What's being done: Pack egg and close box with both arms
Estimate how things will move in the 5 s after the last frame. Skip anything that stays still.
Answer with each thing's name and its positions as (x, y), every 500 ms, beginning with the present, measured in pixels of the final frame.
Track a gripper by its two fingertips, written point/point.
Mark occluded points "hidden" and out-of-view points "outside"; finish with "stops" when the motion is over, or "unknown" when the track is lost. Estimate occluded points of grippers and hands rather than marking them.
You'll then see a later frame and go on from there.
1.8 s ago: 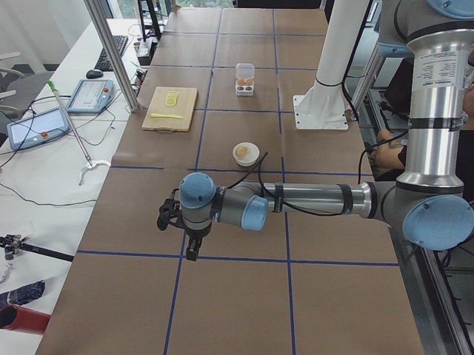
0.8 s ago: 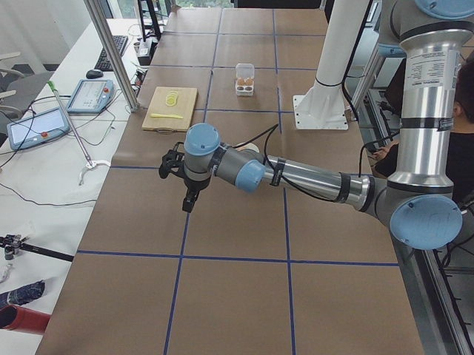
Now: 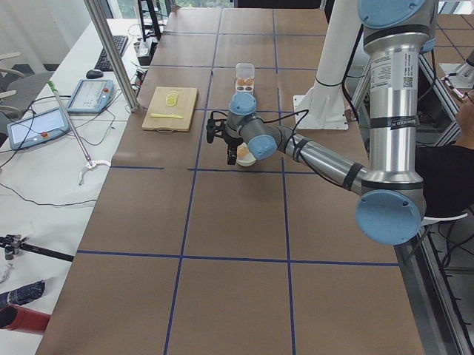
brown egg: (241, 152) (241, 152) (241, 152) (241, 152) (240, 152) (240, 152) (240, 152) (240, 152) (240, 152) (239, 151) (243, 141)
robot's left gripper: (229, 163)/(230, 145) (240, 157)/(239, 141) (240, 158)/(239, 144) (243, 157)/(243, 144) (243, 157)/(242, 146) (242, 159)/(241, 148) (243, 160)/(242, 148) (243, 160)/(242, 149) (243, 161)/(242, 152) (242, 158)/(241, 149) (246, 149)/(246, 140)

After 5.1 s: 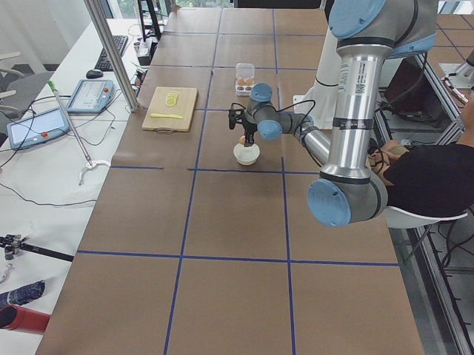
brown egg: (243, 140) (242, 118) (242, 97) (241, 82) (241, 83) hidden hidden hidden hidden hidden hidden
robot's left gripper: (246, 147)/(246, 138) (238, 110)/(238, 101) (245, 92)/(246, 84) (248, 87)/(249, 79) (246, 88)/(247, 75) (239, 90)/(240, 75) (232, 96)/(233, 81) (215, 107)/(217, 92) (210, 119)/(213, 104) (203, 135)/(209, 120) (203, 155)/(210, 139)
robot's right gripper: (233, 4)/outside (233, 4)/outside (233, 4)/outside (233, 5)/(236, 1) (233, 5)/(235, 1) (231, 7)/(233, 4) (231, 30)/(233, 27) (240, 53)/(240, 53) (246, 69)/(246, 69) (246, 83)/(246, 83) (235, 79)/(236, 77)

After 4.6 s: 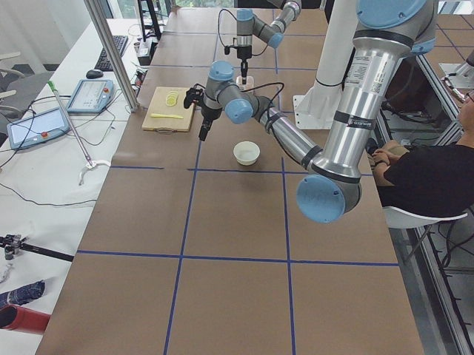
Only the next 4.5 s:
robot's left gripper: (203, 140)/(209, 125) (200, 163)/(209, 147) (180, 201)/(191, 184) (177, 239)/(190, 216) (187, 252)/(198, 228) (193, 257)/(203, 233) (194, 258)/(204, 233) (198, 262)/(207, 237) (199, 262)/(208, 237) (201, 258)/(208, 233)
robot's right gripper: (245, 85)/(245, 85) (228, 71)/(231, 68) (223, 40)/(224, 33) (230, 13)/(229, 7) (233, 6)/(234, 1) stops

